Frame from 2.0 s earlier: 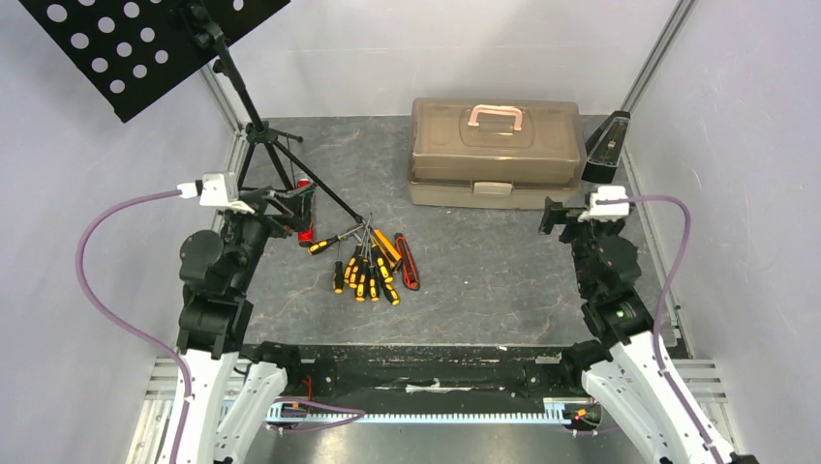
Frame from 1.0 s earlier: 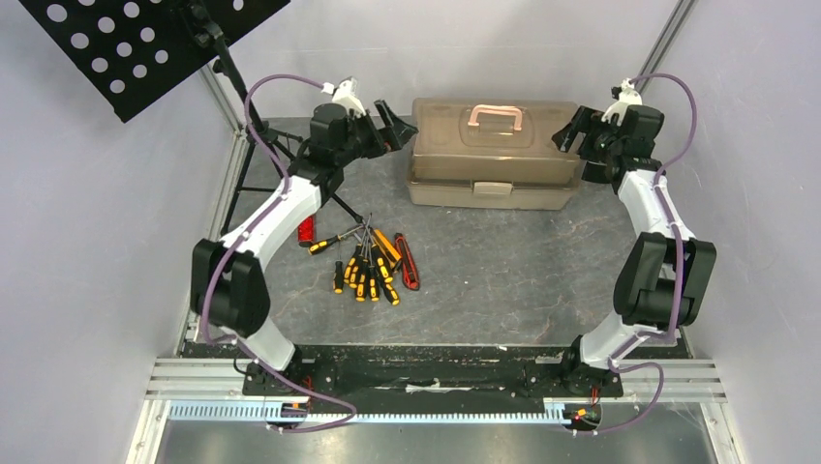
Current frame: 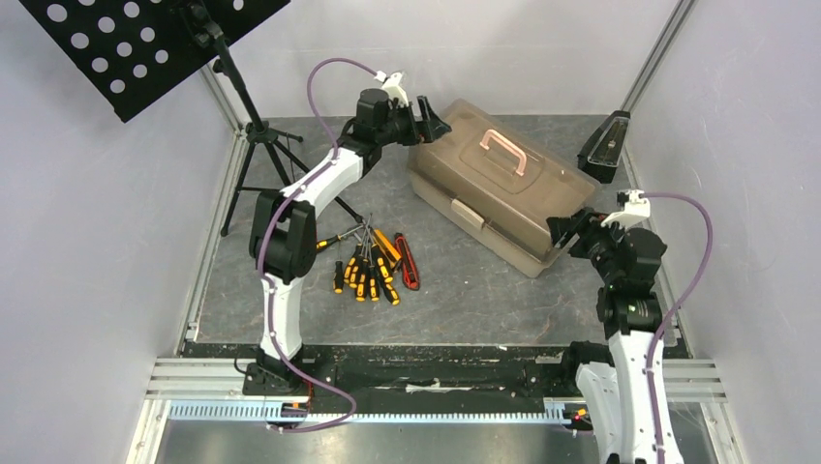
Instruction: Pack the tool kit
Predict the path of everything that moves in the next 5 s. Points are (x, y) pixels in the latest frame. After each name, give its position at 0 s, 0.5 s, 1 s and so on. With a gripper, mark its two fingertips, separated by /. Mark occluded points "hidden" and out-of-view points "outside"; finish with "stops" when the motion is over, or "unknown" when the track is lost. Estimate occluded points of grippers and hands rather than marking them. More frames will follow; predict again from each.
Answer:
tan toolbox with pink handle: (499, 187) (515, 196) (517, 197) (521, 197) (521, 199) (516, 199) (510, 197) stops
robot's left gripper: (430, 132)/(452, 130) (451, 120)/(474, 118) (429, 151)/(448, 141) (466, 176)/(484, 163) (463, 176)/(480, 164) (441, 208)/(458, 195) (441, 217)/(453, 202) (452, 206)/(457, 192) (455, 207)/(459, 192) (454, 206)/(457, 196) (451, 208)/(454, 197)
robot's right gripper: (549, 218)/(571, 221) (562, 188)/(603, 187) (553, 159)/(583, 155) (549, 169)/(570, 168) (546, 187)/(568, 187) (545, 175)/(558, 176) (538, 172)/(550, 172) stops

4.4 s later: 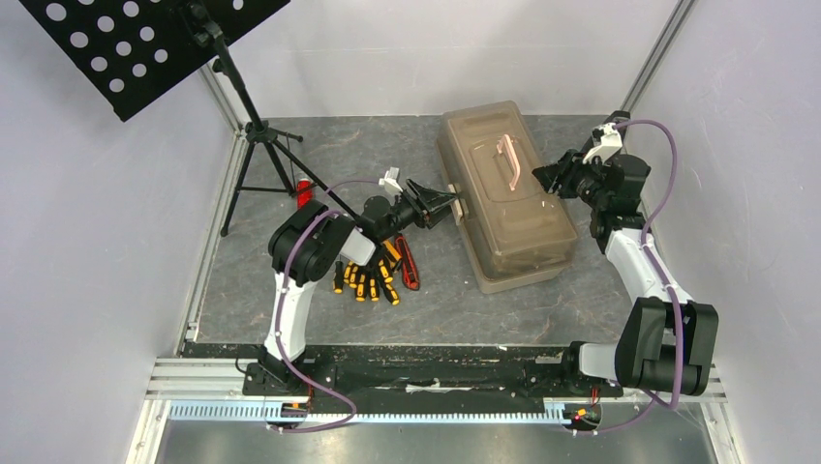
robot's left gripper: (455, 206)/(458, 195) (451, 208)/(454, 197) (446, 208)/(452, 197) (437, 204)/(447, 189) (431, 213)/(439, 200) (445, 208)/(452, 195) (449, 210)/(455, 197) (453, 207)/(457, 195) (455, 201)/(457, 193) (456, 185)/(456, 178) (454, 207)/(456, 194)
robot's right gripper: (535, 171)/(548, 171) (535, 172)/(547, 172) (534, 172)/(548, 171) (531, 173)/(544, 172) (539, 172)/(551, 171) (542, 171)/(553, 171) (541, 171)/(553, 171) (542, 171)/(554, 171) (548, 169)/(561, 170) stops

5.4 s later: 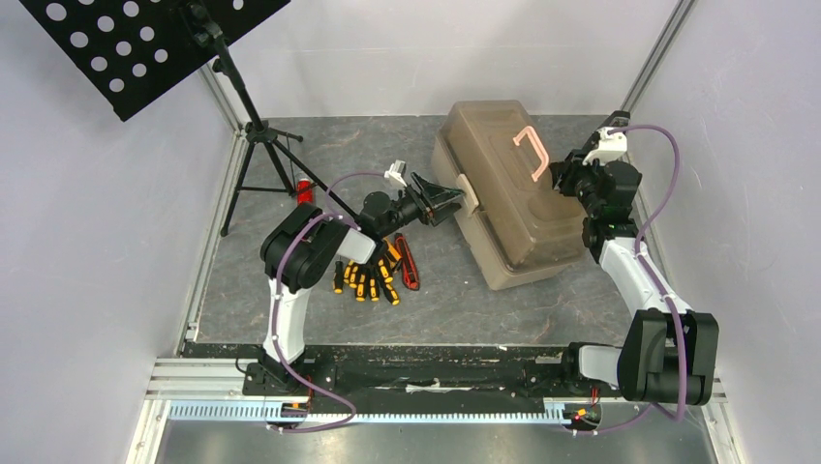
robot's left gripper: (461, 205)/(464, 192) (463, 200)/(464, 189) (462, 199)/(463, 194) (459, 200)/(460, 195) (454, 204)/(454, 199) (448, 180)/(448, 178) (444, 208)/(445, 198) (457, 208)/(459, 197) (457, 206)/(459, 197) (456, 203)/(458, 195) (453, 200)/(455, 193)
robot's right gripper: (554, 167)/(565, 167) (551, 166)/(559, 166) (552, 165)/(557, 164) (550, 167)/(553, 167) (547, 168)/(549, 168) (547, 168)/(548, 168) (545, 168)/(547, 168) (544, 168)/(545, 168) (542, 169)/(544, 169) (533, 171)/(534, 171) (523, 173)/(524, 173)

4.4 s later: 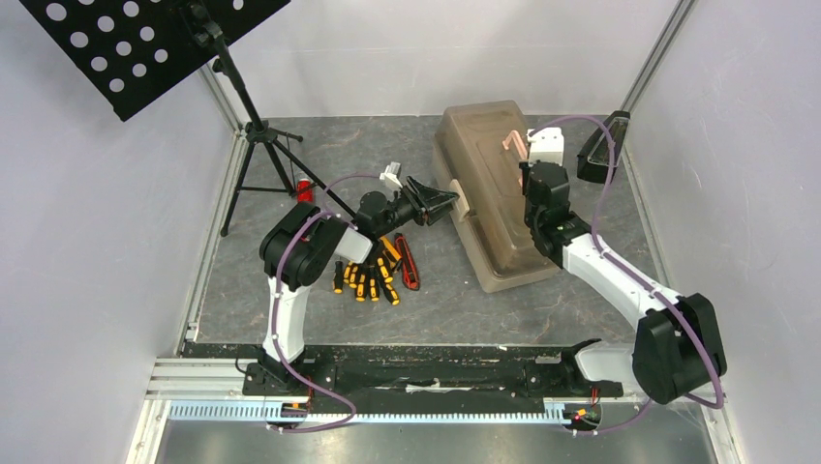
robot's left gripper: (457, 204)/(459, 195) (453, 199)/(455, 192) (453, 205)/(456, 196) (454, 208)/(457, 198) (457, 207)/(459, 197) (455, 210)/(457, 200) (453, 209)/(456, 200) (451, 210)/(454, 200) (451, 210)/(454, 200) (453, 204)/(454, 194) (461, 189)/(461, 179)
robot's right gripper: (539, 170)/(541, 170) (523, 173)/(524, 173) (522, 173)/(523, 173) (521, 172)/(522, 172) (521, 169)/(522, 169) (518, 162)/(522, 161) (518, 165)/(533, 161) (535, 166)/(563, 160) (538, 163)/(550, 161) (553, 163)/(562, 163) (553, 163)/(563, 163)

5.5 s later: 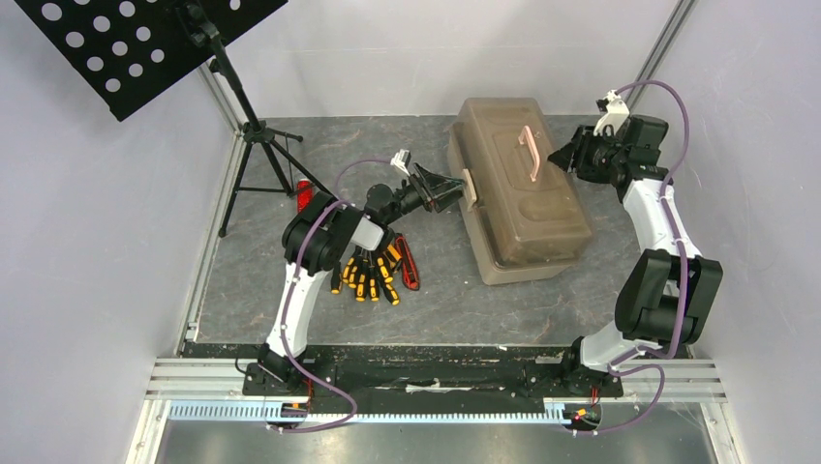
tan toolbox with pink handle: (518, 190) (518, 188) (527, 181) stops
robot's left gripper: (465, 192)/(465, 182) (465, 192)/(466, 184) (473, 181)/(473, 174) (467, 170)/(465, 167) (477, 189)/(476, 182) (479, 194)/(480, 185) (481, 182)/(481, 174) (482, 180)/(482, 175) (486, 175)/(485, 171) (486, 174)/(486, 170) (478, 171)/(478, 168)
robot's right gripper: (552, 162)/(561, 162) (545, 156)/(555, 154) (557, 146)/(566, 145) (564, 144)/(568, 143) (563, 143)/(567, 143) (559, 143)/(564, 142) (559, 142)/(564, 142) (560, 141)/(564, 140) (573, 141)/(578, 141) stops

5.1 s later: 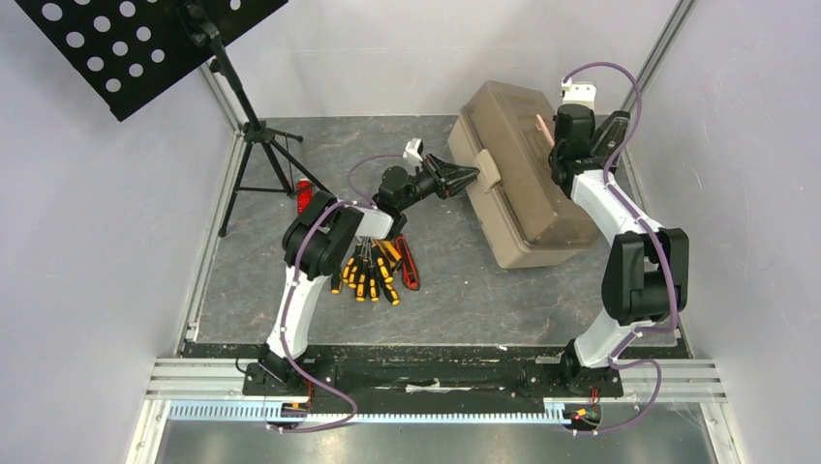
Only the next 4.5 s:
tan toolbox with pink handle: (527, 176) (499, 176) (455, 190) (455, 190) (456, 190) (457, 190) (458, 188) (460, 186) (462, 184) (469, 181)
robot's left gripper: (477, 170)/(477, 167) (468, 148)/(468, 146) (458, 118)/(455, 116) (427, 127)/(435, 120) (413, 201)/(444, 204) (407, 204)/(437, 209) (422, 199)/(429, 200) (419, 189)/(422, 189) stops
robot's right gripper: (574, 143)/(579, 143) (564, 184)/(568, 184) (562, 238)/(568, 236) (560, 208)/(581, 205) (510, 189)/(540, 180) (474, 192)/(505, 180) (490, 189)/(517, 180) (522, 182)/(549, 175) (529, 186)/(547, 180) (542, 180)/(542, 180)

